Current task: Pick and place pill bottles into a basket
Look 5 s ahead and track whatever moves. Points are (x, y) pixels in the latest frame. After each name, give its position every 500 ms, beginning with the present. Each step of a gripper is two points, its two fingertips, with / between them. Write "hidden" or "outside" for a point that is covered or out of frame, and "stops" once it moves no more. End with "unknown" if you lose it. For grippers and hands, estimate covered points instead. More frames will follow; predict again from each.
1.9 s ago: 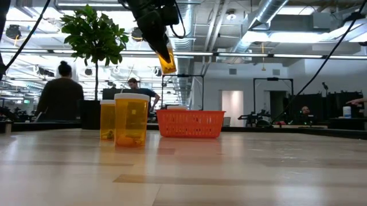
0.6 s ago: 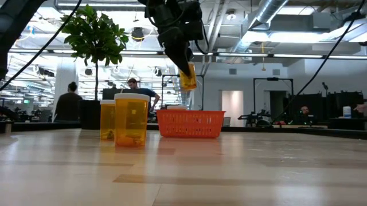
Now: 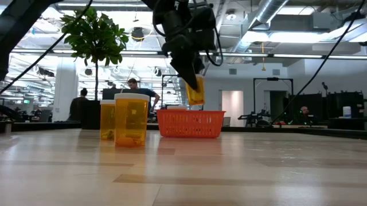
amber pill bottle with white cap: (196, 90) (199, 95) (199, 97) (199, 101) (200, 106) (199, 113) (200, 116) (200, 120) stops
robot's left gripper: (199, 92)/(195, 89) (203, 97)/(199, 94) (203, 99)/(198, 97) (204, 101)/(200, 99) (204, 107)/(200, 105) (205, 107)/(200, 105) (204, 108)/(200, 105) (203, 120)/(198, 117) (201, 117)/(197, 114) (197, 118)/(193, 115) (196, 118)/(191, 114)

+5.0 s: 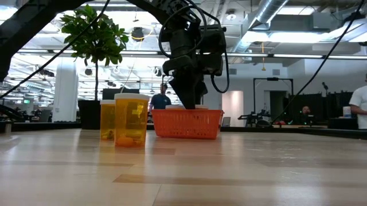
robot's left gripper: (196, 118)/(191, 114) (197, 116)/(190, 112) (190, 111)/(183, 108) (175, 85)/(165, 78) (165, 37)/(160, 20) (139, 38)/(134, 19) (121, 55)/(110, 36) (123, 57)/(113, 40) (120, 82)/(101, 74) (124, 91)/(101, 85) (130, 90)/(106, 84)

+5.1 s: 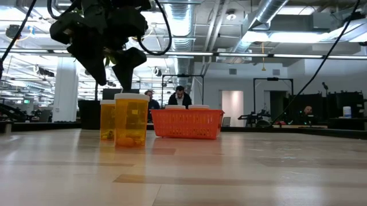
robot's left gripper: (127, 91)/(104, 85) (124, 94)/(100, 88) (127, 94)/(101, 89) (125, 99)/(99, 95) (125, 104)/(98, 100) (127, 108)/(98, 105) (127, 111)/(97, 107) (127, 111)/(97, 109) (126, 118)/(96, 117) (123, 121)/(99, 120) (121, 117)/(102, 116)

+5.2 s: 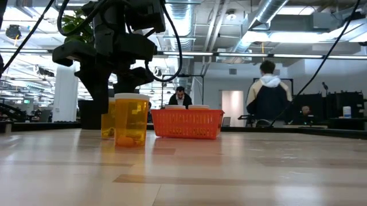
amber pill bottle with white cap: (113, 118) (111, 118) (131, 87) (146, 77) (161, 73) (173, 74) (182, 80) (186, 78) (186, 89) (190, 94) (190, 96)
robot's left gripper: (121, 116)/(103, 114) (120, 115)/(102, 113) (133, 87)/(119, 85) (158, 63)/(150, 61) (166, 67)/(158, 66) (176, 72)/(169, 71) (185, 79)/(179, 77) (189, 77)/(183, 75) (188, 88)/(182, 86) (192, 94)/(186, 92) (193, 95)/(186, 93)
robot's right gripper: outside outside outside outside outside outside/(253, 5) (252, 2)/(253, 10) stops

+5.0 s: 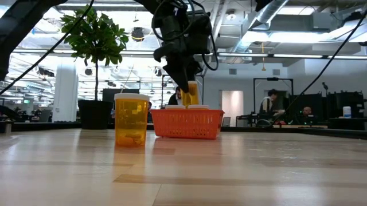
amber pill bottle with white cap: (190, 96) (188, 97) (188, 101) (189, 105) (188, 113) (187, 121) stops
robot's left gripper: (193, 95)/(186, 93) (192, 96)/(185, 93) (191, 100)/(184, 97) (193, 103)/(186, 100) (194, 104)/(185, 100) (188, 103)/(178, 99) (189, 50)/(183, 32) outside outside (147, 31)/(145, 13) (142, 24)/(133, 2)
robot's right gripper: (254, 3)/(255, 11) (261, 5)/(261, 14) (261, 5)/(261, 14) (261, 5)/(261, 14) (261, 5)/(261, 14) (261, 5)/(260, 14) outside/(247, 1) outside outside outside/(251, 15) outside/(251, 13)

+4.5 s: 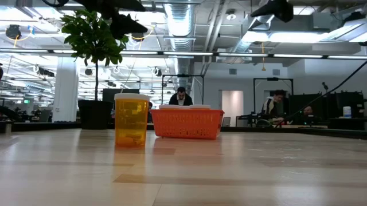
robot's left gripper: (147, 31)/(145, 13) (142, 24)/(133, 2) (135, 32)/(128, 11) (126, 62)/(109, 37) (134, 78)/(106, 62) (146, 83)/(116, 74) (147, 85)/(115, 76) (139, 86)/(102, 73) (141, 87)/(109, 73) (144, 100)/(116, 88) (145, 108)/(115, 99)
robot's right gripper: outside/(251, 15) outside/(251, 13) outside/(261, 16) (268, 1)/(269, 17) (268, 16)/(270, 24) (263, 23)/(267, 27) (262, 25)/(266, 29) (261, 22)/(265, 27) (262, 22)/(265, 27) (265, 23)/(268, 30) (268, 25)/(270, 32)

